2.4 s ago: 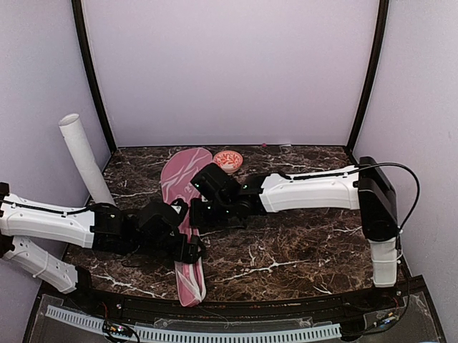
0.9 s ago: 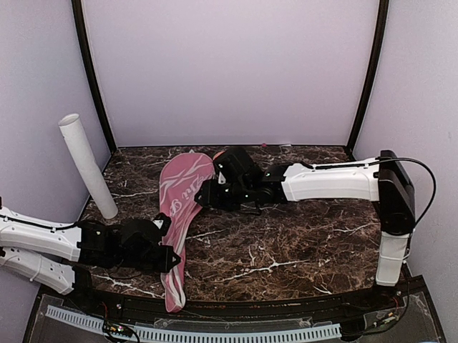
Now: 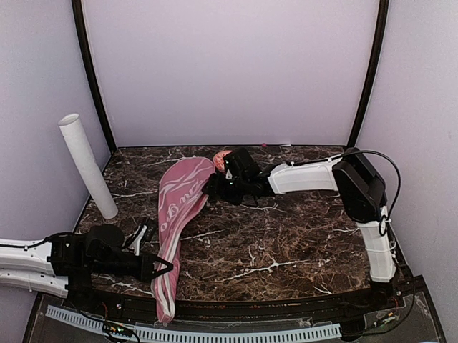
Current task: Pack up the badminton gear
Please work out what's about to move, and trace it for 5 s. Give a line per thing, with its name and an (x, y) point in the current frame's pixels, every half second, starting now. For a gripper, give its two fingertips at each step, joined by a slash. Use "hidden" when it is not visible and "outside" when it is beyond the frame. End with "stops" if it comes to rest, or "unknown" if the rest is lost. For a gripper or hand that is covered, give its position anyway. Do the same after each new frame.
pink racket bag: (175, 222) (174, 223) (175, 223) (178, 225) (181, 228) (200, 222) (228, 227) (239, 254) (243, 244) (247, 245) (250, 250)
robot's left gripper: (171, 266)/(172, 266) (172, 271)/(172, 271) (172, 270)/(173, 270) (173, 269)/(173, 269) (173, 268)/(177, 270) (167, 234)/(181, 242) (164, 208)/(181, 218) (156, 202)/(172, 223) (174, 196)/(186, 223) (174, 189)/(184, 220) (183, 209)/(186, 233)
robot's right gripper: (203, 190)/(221, 198) (197, 186)/(211, 194) (197, 190)/(211, 198) (196, 190)/(211, 199) (196, 191)/(197, 192) (190, 179)/(191, 179) (215, 202)/(216, 201) (232, 237)/(233, 236) (237, 228)/(237, 227) (229, 234)/(229, 233) (226, 241)/(226, 240)

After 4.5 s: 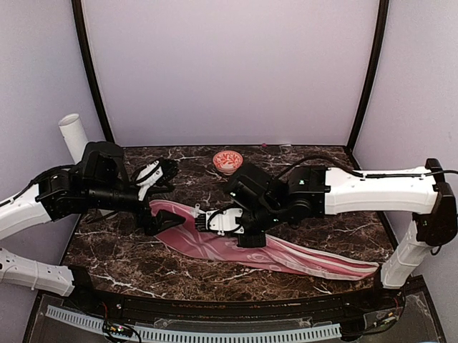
pink racket bag: (247, 245) (250, 250) (250, 248) (240, 236) (233, 225) stops
robot's left gripper: (174, 189)/(184, 220) (183, 209)/(186, 233) (186, 226)/(186, 232) (179, 228)/(180, 231) (180, 230)/(181, 233) stops
robot's right gripper: (229, 234)/(229, 233) (226, 241)/(226, 240) (228, 241)/(227, 240) (220, 233)/(222, 219) (203, 211)/(215, 204) (184, 225)/(194, 221) (179, 219)/(187, 215) (176, 225)/(184, 220) (176, 227)/(182, 223) (177, 226)/(180, 223) (180, 223)/(181, 223)

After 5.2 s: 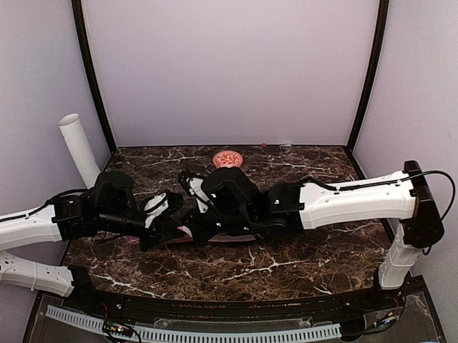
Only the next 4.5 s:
pink racket bag: (233, 225) (233, 225) (233, 225) (233, 224) (233, 224) (231, 222) (226, 214) (214, 194) (218, 199) (236, 226)
robot's left gripper: (183, 230)/(183, 233) (183, 227)/(183, 230) (182, 224)/(183, 227) (180, 222)/(181, 225) (180, 222)/(181, 225) (180, 222)/(181, 225) (184, 210)/(185, 212) (186, 180)/(190, 183) (174, 185)/(185, 195) (152, 186)/(170, 193)
robot's right gripper: (184, 220)/(184, 220) (213, 217)/(214, 217) (265, 205)/(265, 205) (309, 194)/(309, 194) (336, 188)/(336, 188) (345, 188)/(345, 188) (341, 180)/(349, 183) (345, 168)/(357, 173) (346, 175)/(360, 181) (345, 179)/(363, 186)

